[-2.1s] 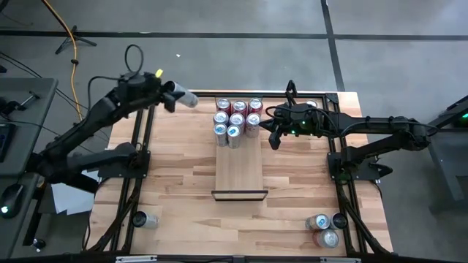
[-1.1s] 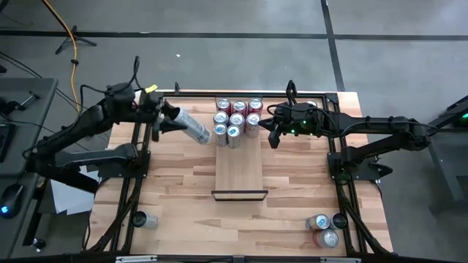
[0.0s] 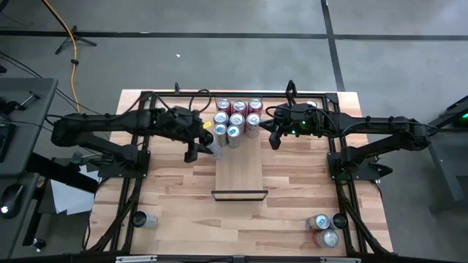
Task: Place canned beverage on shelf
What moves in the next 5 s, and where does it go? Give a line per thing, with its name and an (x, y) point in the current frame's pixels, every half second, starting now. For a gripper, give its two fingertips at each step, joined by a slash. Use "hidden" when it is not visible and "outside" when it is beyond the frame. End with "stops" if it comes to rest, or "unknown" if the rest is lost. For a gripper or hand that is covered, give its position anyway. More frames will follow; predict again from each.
silver can with black lid: (212, 145) (218, 150) (221, 151) (222, 151) (222, 151) (222, 151) (222, 151) (222, 151) (222, 151) (221, 149) (221, 147)
robot's left gripper: (212, 137)/(212, 147) (220, 142)/(220, 152) (223, 144)/(223, 154) (223, 143)/(222, 156) (225, 136)/(224, 150) (224, 133)/(229, 145) (230, 133)/(234, 141) (233, 158)/(233, 158) (230, 163)/(230, 163) (223, 159)/(223, 159) (224, 155)/(224, 155)

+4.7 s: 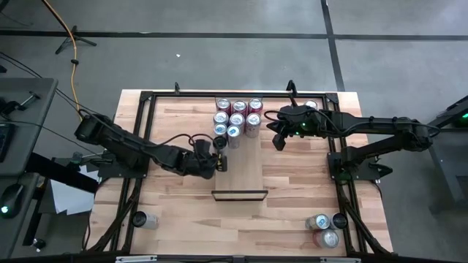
robot's left gripper: (223, 157)/(223, 157) (225, 158)/(225, 158) (207, 128)/(207, 128) (195, 122)/(195, 122) (196, 124)/(196, 124) (196, 124)/(196, 124) (196, 123)/(196, 123) stops
robot's right gripper: (267, 126)/(267, 126) (267, 126)/(267, 126) (261, 127)/(261, 127) (258, 124)/(258, 124) (258, 124)/(258, 124) (258, 124)/(258, 124) (258, 124)/(258, 124) (258, 124)/(258, 124) (258, 124)/(258, 124) (257, 126)/(258, 123) (263, 137)/(266, 122)

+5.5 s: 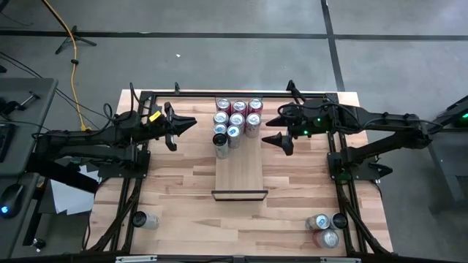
slim silver can with blue tab: (317, 222) (317, 222) (317, 222) (317, 222) (317, 222) (317, 222) hidden hidden hidden (266, 148) (261, 144)
robot's right gripper: (263, 139)/(266, 125) (263, 140)/(265, 127) (265, 145)/(267, 133) (274, 169)/(273, 158) (302, 206)/(305, 191) (313, 221)/(317, 205) (317, 230)/(320, 213) (319, 223)/(321, 211) (292, 188)/(292, 175) (267, 153)/(271, 143) (259, 154)/(264, 145)

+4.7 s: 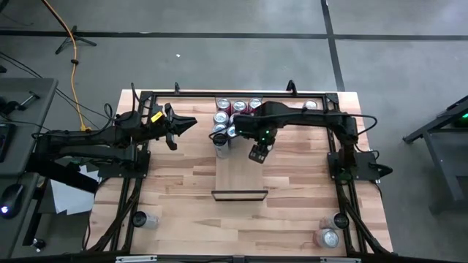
slim silver can with blue tab: (265, 143) (258, 145) (256, 145) (254, 145) stops
robot's right gripper: (262, 153)/(266, 143) (255, 155)/(260, 144) (251, 155)/(256, 145) (251, 154)/(256, 143) (247, 151)/(250, 140) (241, 141)/(244, 128) (265, 140)/(269, 128) (274, 141)/(279, 133) (277, 152)/(279, 149) (264, 157)/(265, 157) (257, 157)/(257, 157)

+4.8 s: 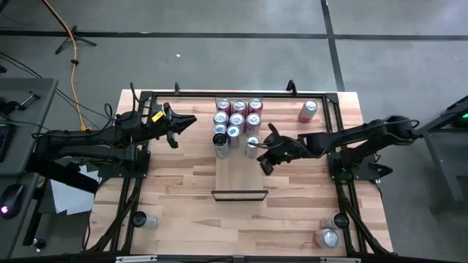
slim silver can with blue tab: (252, 147) (250, 144) (248, 142) (247, 139) stops
robot's left gripper: (196, 117)/(196, 117) (196, 117)/(196, 117) (196, 117)/(196, 117) (196, 117)/(196, 117) (195, 117)/(195, 117) (195, 115)/(195, 115) (195, 115)/(195, 115) (194, 113)/(194, 113) (193, 105)/(193, 105) (200, 109)/(200, 109) (201, 109)/(201, 109)
robot's right gripper: (257, 159)/(257, 159) (256, 151)/(256, 151) (253, 146)/(253, 146) (249, 147)/(249, 147) (249, 144)/(249, 144) (252, 149)/(252, 149) (254, 140)/(254, 140) (258, 138)/(258, 138) (276, 112)/(276, 112) (273, 111)/(273, 111) (272, 112)/(272, 112)

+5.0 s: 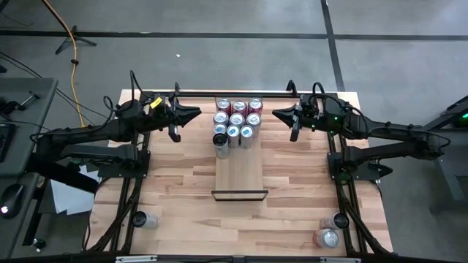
robot's right gripper: (272, 112)/(272, 112) (272, 112)/(272, 112) (274, 108)/(274, 108) (272, 102)/(280, 96) (295, 105)/(309, 99) (300, 103)/(313, 101) (298, 104)/(312, 101) (299, 101)/(318, 98) (301, 109)/(320, 108) (303, 104)/(321, 105) (298, 111)/(315, 108)

